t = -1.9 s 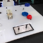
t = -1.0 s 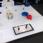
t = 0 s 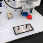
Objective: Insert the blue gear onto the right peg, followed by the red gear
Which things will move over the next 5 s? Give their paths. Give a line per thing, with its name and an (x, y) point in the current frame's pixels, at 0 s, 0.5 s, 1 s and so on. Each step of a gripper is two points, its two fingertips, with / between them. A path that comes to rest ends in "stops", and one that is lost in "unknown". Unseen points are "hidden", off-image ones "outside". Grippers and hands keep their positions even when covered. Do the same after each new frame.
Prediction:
blue gear: (25, 14) (25, 14) (26, 14) (27, 13) (28, 12) (30, 11) (31, 15) (31, 19) (30, 23) (28, 24) (28, 24)
robot gripper: (22, 14)/(31, 13) (22, 15)/(30, 13) (23, 15)/(30, 14) (24, 14)/(30, 13) (25, 13)/(32, 12) (26, 13)/(33, 12) (26, 16)/(35, 15) (27, 21)/(35, 19) (25, 25)/(34, 23) (24, 26)/(33, 24) (24, 26)/(33, 24)

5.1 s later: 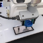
blue gear: (28, 23) (27, 24) (27, 24) (27, 25) (27, 25) (27, 26) (27, 27) (26, 27) stops
robot gripper: (24, 25)/(33, 24) (23, 26)/(32, 24) (23, 26)/(32, 25) (23, 27)/(32, 25) (23, 27)/(32, 25) (23, 28)/(31, 26) (23, 29)/(31, 27) (22, 29)/(33, 27) (23, 25)/(35, 23) (23, 20)/(35, 18) (25, 17)/(36, 15)

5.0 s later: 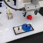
red gear: (30, 17) (30, 17) (30, 17) (30, 17) (31, 17) (32, 15) (33, 14) (32, 16) (31, 19) (29, 23) (28, 25)
robot gripper: (25, 17)/(36, 15) (26, 17)/(36, 15) (26, 19)/(35, 18) (27, 19)/(34, 18) (28, 19)/(33, 18) (29, 17)/(34, 16) (30, 16)/(35, 15) (29, 18)/(35, 17) (27, 22)/(34, 20) (26, 26)/(32, 24) (25, 28)/(32, 26)

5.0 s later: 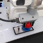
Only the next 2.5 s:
red gear: (28, 25) (28, 24) (28, 24) (28, 25) (27, 25) (27, 26)
robot gripper: (25, 28)/(32, 26) (25, 26)/(32, 25) (25, 27)/(31, 25) (25, 27)/(31, 26) (24, 28)/(31, 26) (24, 28)/(30, 27)

